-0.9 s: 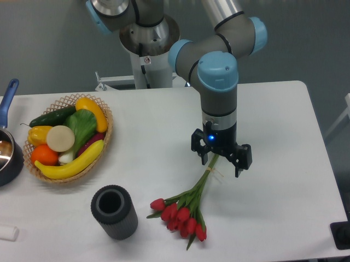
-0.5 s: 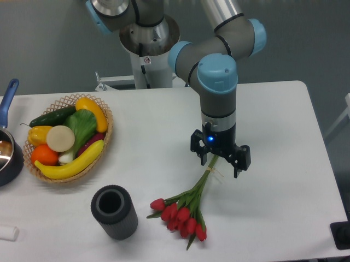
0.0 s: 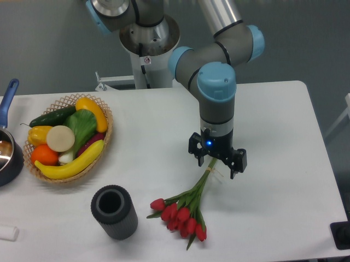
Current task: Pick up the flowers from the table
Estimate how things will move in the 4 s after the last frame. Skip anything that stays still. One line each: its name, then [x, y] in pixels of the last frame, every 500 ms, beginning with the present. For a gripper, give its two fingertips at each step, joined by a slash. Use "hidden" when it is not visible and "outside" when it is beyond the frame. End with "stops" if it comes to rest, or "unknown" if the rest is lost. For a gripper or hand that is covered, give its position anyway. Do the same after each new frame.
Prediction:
bunch of red tulips: [189, 203] [189, 203] [189, 203] [189, 203] [192, 204] [194, 205] [197, 206] [204, 197] [217, 179]
gripper: [232, 175]/[203, 164] [221, 182]/[194, 170] [214, 187]/[187, 175] [213, 188]/[187, 176] [208, 189]/[194, 182] [206, 188]/[199, 185] [211, 189]/[205, 187] [224, 178]/[216, 175] [230, 161]/[221, 158]

